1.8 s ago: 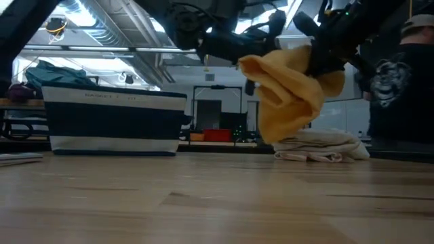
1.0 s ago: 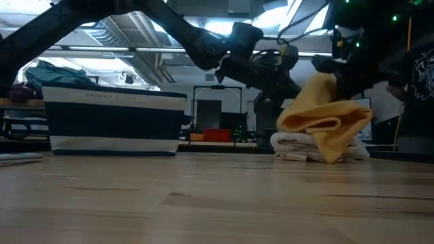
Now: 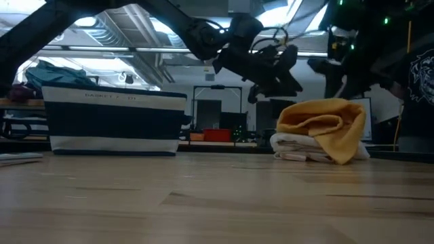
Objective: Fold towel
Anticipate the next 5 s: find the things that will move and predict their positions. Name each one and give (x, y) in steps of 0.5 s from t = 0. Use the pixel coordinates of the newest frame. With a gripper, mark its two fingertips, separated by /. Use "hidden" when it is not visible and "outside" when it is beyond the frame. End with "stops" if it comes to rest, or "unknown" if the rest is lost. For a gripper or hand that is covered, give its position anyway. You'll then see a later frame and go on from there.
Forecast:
yellow towel: (325, 125) (326, 127) (327, 141) (328, 141) (331, 137) (331, 138) (322, 135) (317, 132) stops
robot's left gripper: (297, 91)/(302, 88) (318, 96)/(322, 93) (319, 142)/(324, 141) (320, 146)/(325, 146) (343, 102)/(348, 100) (351, 134)/(356, 136) (330, 156)/(334, 159) (326, 144)/(331, 146) (331, 54)/(335, 52) (276, 31)/(278, 31) (248, 33)/(250, 32)
robot's right gripper: (328, 105)/(339, 107) (321, 90)/(331, 91) (327, 125)/(338, 124) (325, 133)/(335, 131) (313, 109)/(322, 108) (318, 114)/(327, 113) (315, 143)/(324, 142) (313, 132)/(322, 131) (316, 87)/(325, 89) (338, 58)/(346, 64) (354, 64)/(363, 69)

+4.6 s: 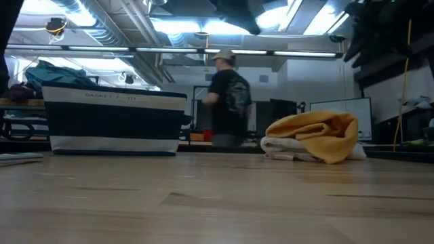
yellow towel: (318, 132) (318, 132) (318, 132) (318, 132) (300, 133) (306, 131) (327, 128) (348, 125) (353, 124) stops
white folded towel: (311, 146) (311, 146) (311, 146) (311, 146) (288, 146) (282, 146) (290, 146) (297, 146) stops
red and white patterned towel: (306, 157) (306, 157) (306, 157) (306, 157) (284, 158) (280, 161) (288, 166) (297, 171) stops
robot's left gripper: (261, 31)/(262, 31) (244, 37)/(246, 35) (206, 94)/(208, 95) (232, 101)/(237, 100) (237, 98)/(241, 97) (231, 100)/(235, 99) (231, 60)/(235, 56) (170, 22)/(173, 17) (125, 34)/(129, 30) (110, 80)/(116, 77) (124, 105)/(130, 102)
robot's right gripper: (345, 59)/(353, 65) (352, 65)/(361, 70) (362, 97)/(371, 100) (321, 105)/(330, 109) (301, 145)/(310, 149) (298, 144)/(305, 153) (294, 86)/(300, 102) outside/(306, 18) (349, 21)/(347, 35) (372, 78)/(373, 86) (373, 116)/(375, 124)

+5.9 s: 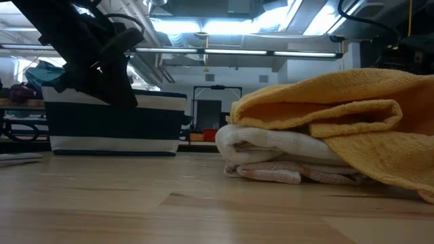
yellow towel: (353, 124) (353, 124) (353, 124) (353, 125) (341, 126) (326, 123) (319, 118) (311, 118) (287, 110) (273, 105) (279, 110)
white folded towel: (298, 146) (298, 146) (298, 146) (298, 146) (285, 145) (266, 139) (258, 136) (249, 139) (229, 132) (217, 129) (222, 135)
red and white patterned towel: (298, 172) (298, 172) (298, 172) (298, 172) (285, 172) (268, 171) (266, 172) (259, 173) (242, 168) (232, 166) (234, 169)
robot's left gripper: (130, 109)/(136, 107) (135, 110)/(144, 103) (154, 112)/(171, 97) (188, 148)/(207, 129) (206, 158)/(225, 140) (236, 173)/(256, 153) (240, 173)/(252, 161) (248, 152)/(251, 149) (246, 147)/(248, 143) (229, 129)/(232, 126) (218, 141)/(227, 132)
robot's right gripper: (372, 118)/(374, 127) (367, 105)/(369, 117) (352, 95)/(360, 121) (355, 122)/(372, 149) (341, 143)/(363, 168) (297, 150)/(320, 175) (276, 143)/(293, 164) (272, 137)/(280, 148) (260, 124)/(267, 134) (244, 102)/(250, 112) (256, 121)/(268, 135)

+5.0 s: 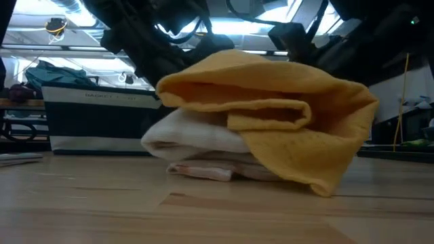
yellow towel: (279, 110) (265, 111) (276, 116) (278, 119) (276, 121) (277, 121) (271, 121) (264, 122) (258, 113) (222, 92) (179, 54)
white folded towel: (222, 135) (205, 136) (211, 136) (210, 136) (207, 135) (205, 135) (193, 137) (180, 140) (184, 134) (167, 116) (137, 76)
red and white patterned towel: (234, 169) (220, 169) (220, 169) (217, 169) (214, 170) (213, 171) (204, 174) (194, 177) (199, 172) (182, 153) (153, 114)
robot's left gripper: (218, 141)/(227, 132) (208, 147)/(223, 135) (205, 150)/(220, 138) (200, 165)/(216, 153) (213, 184)/(229, 169) (223, 178)/(238, 162) (224, 172)/(229, 163) (218, 154)/(222, 147) (220, 135)/(223, 129) (210, 116)/(212, 110) (183, 77)/(184, 72)
robot's right gripper: (256, 121)/(268, 135) (260, 116)/(280, 140) (292, 127)/(313, 147) (277, 163)/(300, 182) (259, 159)/(280, 179) (252, 153)/(272, 173) (243, 141)/(253, 154) (237, 134)/(243, 142) (238, 115)/(243, 123) (228, 102)/(233, 109) (199, 60)/(203, 67)

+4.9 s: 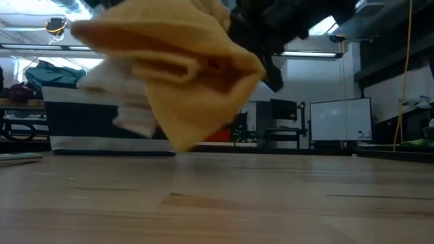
yellow towel: (178, 60) (182, 33) (174, 33) (162, 39) (150, 53) (138, 69) (138, 75) (141, 78) (141, 78) (140, 81) (141, 100)
white folded towel: (134, 83) (148, 51) (146, 48) (140, 51) (131, 65) (122, 81) (123, 86) (128, 88) (128, 88) (128, 90) (132, 114)
red and white patterned towel: (151, 121) (161, 82) (155, 77) (145, 79) (136, 92) (129, 107) (130, 111) (134, 113) (134, 113) (134, 115) (134, 134)
navy and white striped basket: (114, 120) (114, 120) (114, 120) (114, 120) (118, 121) (124, 121) (128, 121) (132, 121) stops
robot's left gripper: (186, 84)/(187, 79) (182, 49)/(183, 44) (178, 17)/(180, 14) (160, 44)/(162, 41) (122, 75)/(126, 74) (111, 100)/(118, 100) (103, 97)/(116, 97) (81, 88)/(93, 89) (126, 67)/(137, 60) (120, 87)/(130, 82) (100, 132)/(109, 133)
robot's right gripper: (203, 68)/(207, 75) (196, 36)/(200, 42) (181, 4)/(184, 11) (167, 27)/(170, 33) (137, 59)/(140, 65) (138, 85)/(141, 90) (135, 75)/(146, 90) (141, 82)/(154, 99) (141, 68)/(152, 86) (138, 12)/(145, 32) outside

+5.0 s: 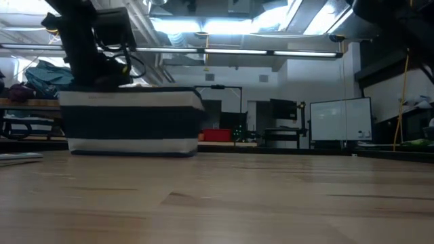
yellow towel: (141, 100) (143, 86) (140, 89) (137, 93) stops
robot's left gripper: (100, 132)/(109, 133) (144, 82)/(153, 77) (153, 99)/(162, 98) (147, 131)/(154, 132) (162, 82)/(170, 78) outside outside (106, 33)/(99, 18) (119, 55)/(109, 40) (121, 57)/(113, 47) (120, 31)/(111, 21)
robot's right gripper: outside outside outside outside outside outside outside outside outside (359, 20)/(338, 50) outside

